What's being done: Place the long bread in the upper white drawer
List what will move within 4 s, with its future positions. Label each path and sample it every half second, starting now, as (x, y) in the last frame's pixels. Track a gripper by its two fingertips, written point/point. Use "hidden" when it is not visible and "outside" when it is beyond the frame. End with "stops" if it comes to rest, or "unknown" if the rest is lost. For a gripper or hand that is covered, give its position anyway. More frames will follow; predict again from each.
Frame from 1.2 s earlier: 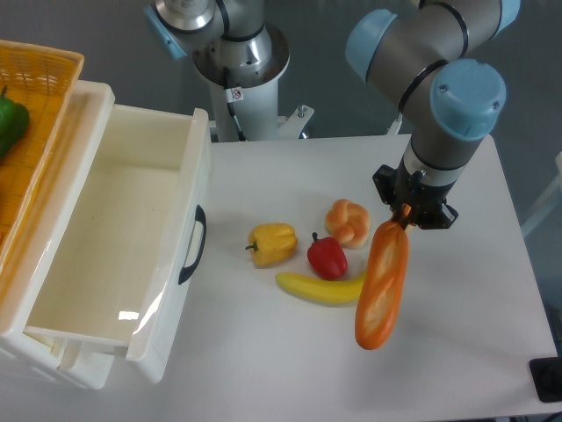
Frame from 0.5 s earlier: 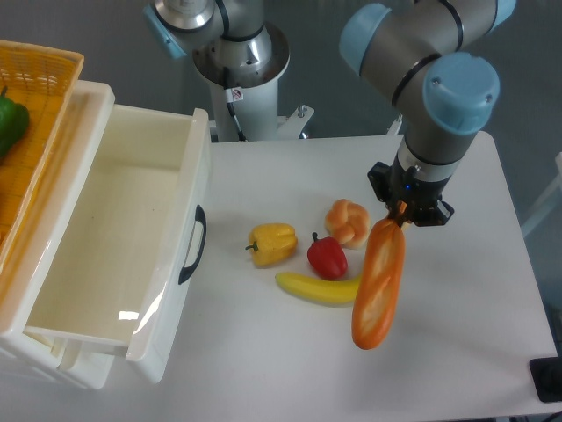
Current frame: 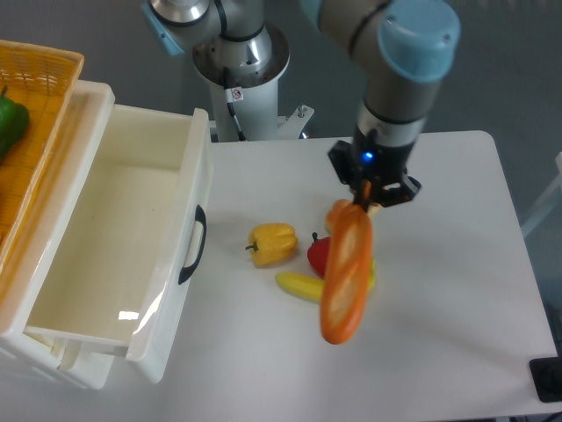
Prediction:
long baguette bread: (349, 266) (282, 236) (169, 225) (123, 219) (128, 222) (143, 227) stops
gripper: (363, 206)/(362, 206) (298, 174)/(297, 174) (189, 165)/(188, 165) (148, 163)/(147, 161) (162, 179)/(126, 151) (160, 179)/(115, 147) (233, 203)/(178, 180) (349, 231)/(292, 214) (410, 245)/(361, 221)

